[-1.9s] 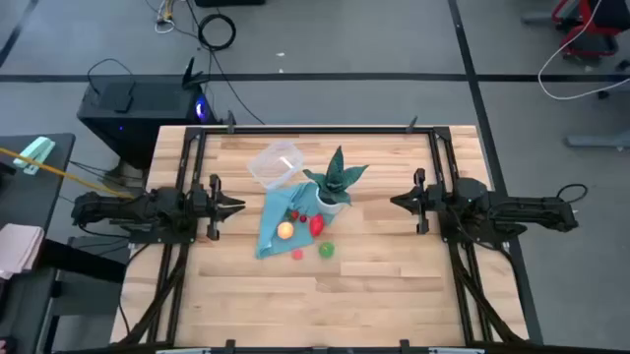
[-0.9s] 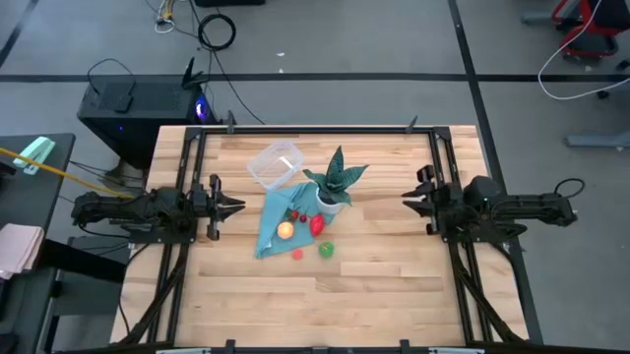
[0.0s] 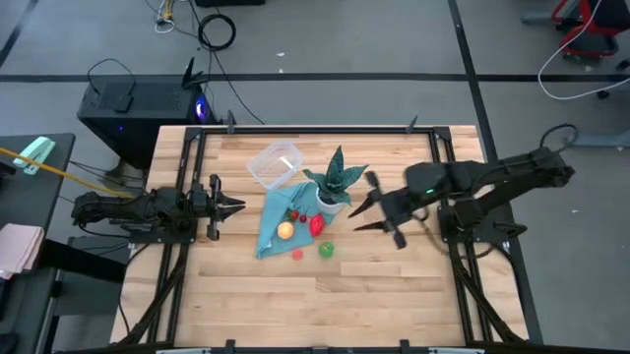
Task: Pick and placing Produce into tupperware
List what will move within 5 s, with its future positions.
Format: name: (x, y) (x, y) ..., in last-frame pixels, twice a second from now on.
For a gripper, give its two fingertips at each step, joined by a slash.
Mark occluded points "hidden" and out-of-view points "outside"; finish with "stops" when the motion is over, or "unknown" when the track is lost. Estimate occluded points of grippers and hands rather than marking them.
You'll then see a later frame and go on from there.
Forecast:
robot's right gripper: (354, 233)/(349, 221) (331, 249)/(324, 236) (320, 253)/(312, 242) (316, 250)/(306, 233) (312, 237)/(304, 218) (327, 242)/(318, 227) (334, 255)/(323, 240) (332, 259)/(320, 245) stops

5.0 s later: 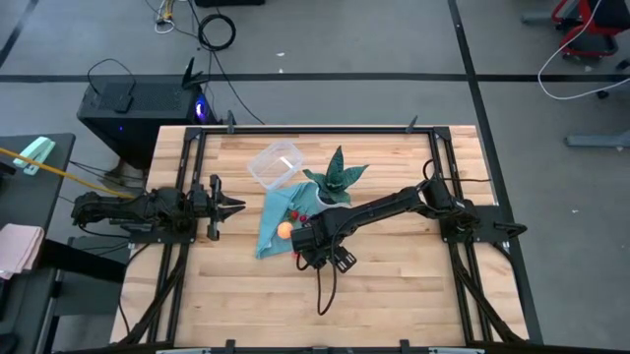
green toy fruit: hidden hidden hidden (271, 154) (270, 129) (277, 118) (274, 141) (279, 148) (283, 153) (281, 164) (276, 169)
robot's right gripper: (334, 258)/(324, 246) (318, 248)/(309, 235) (297, 218)/(289, 203) (281, 184)/(277, 168) (271, 134)/(273, 119) (275, 129)/(278, 117) (275, 151)/(277, 141) (278, 158)/(281, 147) (285, 162)/(288, 152) (284, 168)/(286, 155) (285, 162)/(287, 148)

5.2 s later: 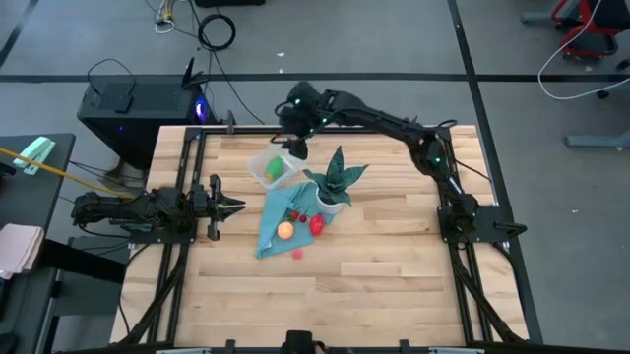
robot's left gripper: (245, 203)/(245, 207) (245, 204)/(245, 207) (245, 204)/(245, 207) (245, 203)/(245, 207) (245, 203)/(245, 207) (245, 203)/(245, 207) (245, 204)/(245, 207) (245, 204)/(245, 207) (248, 202)/(248, 209) (259, 198)/(259, 211) (278, 205)/(278, 220)
robot's right gripper: (283, 150)/(285, 134) (313, 146)/(313, 128) (363, 182)/(362, 166) (402, 165)/(404, 146) (409, 186)/(409, 170) (385, 223)/(380, 209) (381, 227)/(377, 214) stops

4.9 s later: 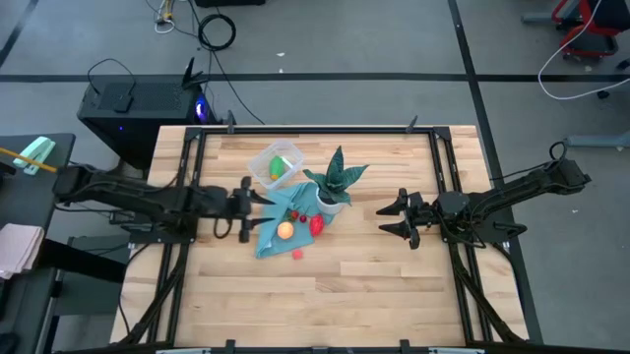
robot's left gripper: (276, 204)/(276, 218) (278, 212)/(277, 226) (282, 217)/(279, 233) (288, 224)/(283, 241) (291, 226)/(286, 242) (291, 226)/(286, 242) (292, 225)/(288, 240) (296, 220)/(292, 235) (284, 195)/(280, 210) (272, 164)/(271, 179) (267, 152)/(269, 167)

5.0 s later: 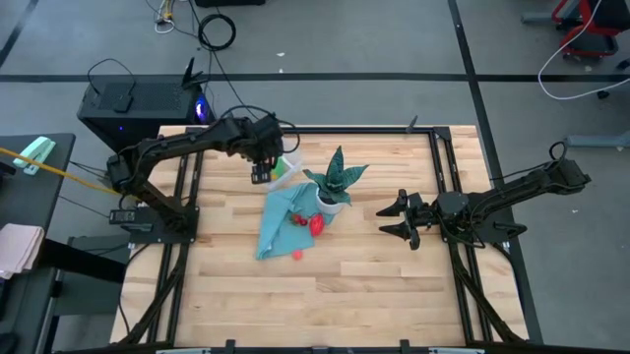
robot's left gripper: (267, 152)/(269, 167) (264, 154)/(266, 168) (262, 155)/(265, 169) (262, 161)/(265, 174) (262, 161)/(266, 174) (265, 157)/(268, 172) (283, 150)/(285, 164) (284, 149)/(281, 166) (276, 166)/(275, 184) (280, 193)/(279, 210) (283, 203)/(284, 220)

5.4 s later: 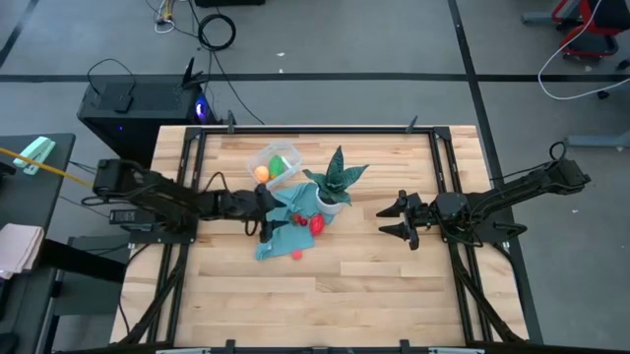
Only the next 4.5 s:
robot's left gripper: (287, 206)/(290, 222) (288, 214)/(289, 231) (287, 213)/(289, 228) (287, 214)/(289, 227) (291, 217)/(292, 229) stops

